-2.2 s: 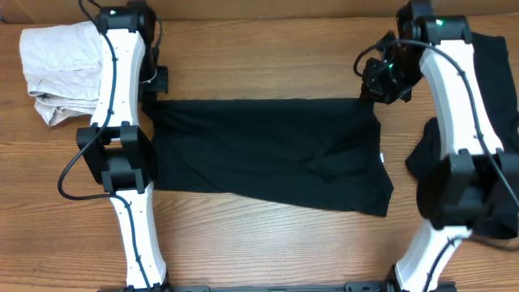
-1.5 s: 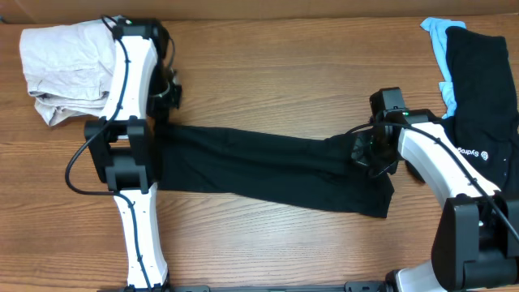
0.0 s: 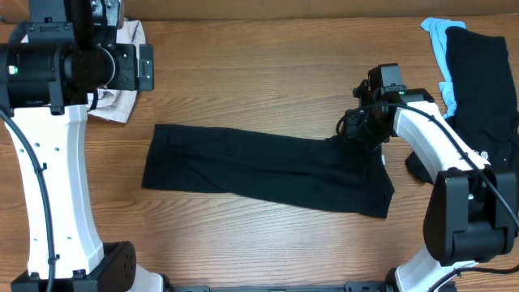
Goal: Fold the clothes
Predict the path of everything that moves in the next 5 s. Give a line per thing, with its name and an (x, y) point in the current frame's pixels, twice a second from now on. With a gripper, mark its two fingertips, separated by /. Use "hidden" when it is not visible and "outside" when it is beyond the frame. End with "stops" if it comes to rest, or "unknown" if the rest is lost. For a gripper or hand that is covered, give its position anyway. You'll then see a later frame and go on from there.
black garment with white tag: (271, 168) (271, 168) (272, 167) (273, 164) (273, 164) (271, 166) (271, 166) (271, 166) (271, 166) (264, 166) (258, 163)
robot's left gripper: (93, 65)/(148, 66) (96, 66)/(150, 67) (97, 66)/(151, 67) (95, 52)/(149, 53) (96, 61)/(150, 62) (110, 86)/(159, 88) (149, 110)/(188, 115) (151, 137)/(187, 142) (143, 160)/(179, 162) (162, 165)/(162, 165) (151, 129)/(152, 129)
robot's right gripper: (343, 135)/(354, 136) (335, 136)/(355, 135) (343, 136)/(343, 136) (350, 70)/(350, 70) (360, 121)/(360, 121) (355, 171)/(363, 173) (341, 129)/(378, 137) (341, 125)/(379, 131) (339, 122)/(377, 128) (341, 120)/(373, 126) (347, 123)/(377, 131)

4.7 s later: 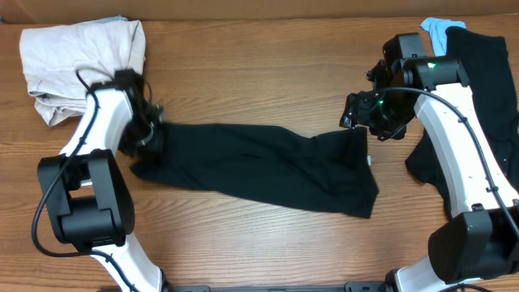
black garment with white tag: (259, 166) (256, 161) (277, 165) (276, 165) (276, 165) (274, 163) (281, 162) (291, 161) (296, 158) (296, 153) (296, 153)
robot's left gripper: (155, 157)/(155, 157) (176, 129)/(177, 129) (240, 133)/(250, 140) (258, 132)/(271, 141) (229, 107)/(246, 116) (218, 104)/(236, 112) (189, 94)/(208, 100) (152, 92)/(174, 95) (152, 91)/(177, 94) (189, 103)/(222, 107) (254, 140)/(287, 145)
robot's right gripper: (341, 126)/(371, 133) (359, 120)/(388, 130) (369, 118)/(398, 130) (343, 153)/(367, 165) (332, 170)/(354, 182) (324, 172)/(332, 178) (348, 158)/(348, 158) (340, 127)/(340, 127) (252, 172)/(278, 166) (317, 125)/(349, 130) (357, 113)/(391, 127)

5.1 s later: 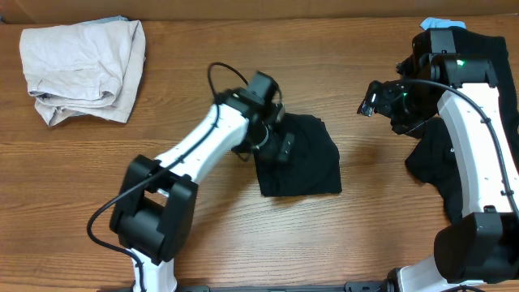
black garment with white tag: (296, 153) (296, 153) (295, 153) (235, 100) (153, 25) (94, 16) (90, 32) (83, 41) stops
robot's left gripper: (253, 149)/(288, 154) (253, 160)/(278, 163) (264, 157)/(265, 157) (231, 91)/(231, 91) (129, 13)/(129, 12) outside (50, 69)/(58, 50) (54, 81)/(78, 53) (6, 54)/(47, 28) (9, 57)/(49, 31) (8, 58)/(48, 31)
robot's right gripper: (358, 114)/(392, 128) (358, 115)/(392, 129) (357, 115)/(392, 129) (357, 115)/(393, 129) (357, 115)/(393, 129) (357, 115)/(393, 129) (357, 114)/(393, 128) (359, 108)/(396, 122) (380, 113)/(429, 124) (386, 126)/(436, 134) (388, 119)/(439, 113)

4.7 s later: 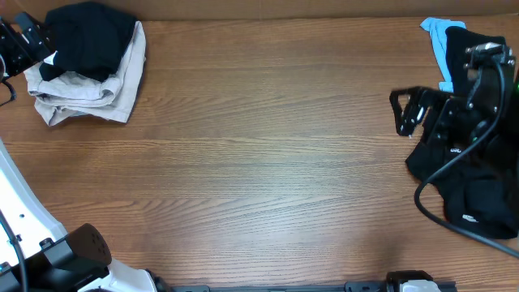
robot's left gripper: (9, 57)/(49, 31) (8, 58)/(48, 31) (8, 58)/(48, 31) (8, 58)/(48, 31) (8, 58)/(48, 31) (71, 49)/(118, 34) (111, 96)/(163, 100) (124, 163)/(170, 162) (132, 174)/(173, 169) stops
robot's right gripper: (389, 101)/(440, 104) (384, 138)/(432, 132) (369, 165)/(411, 161) stops

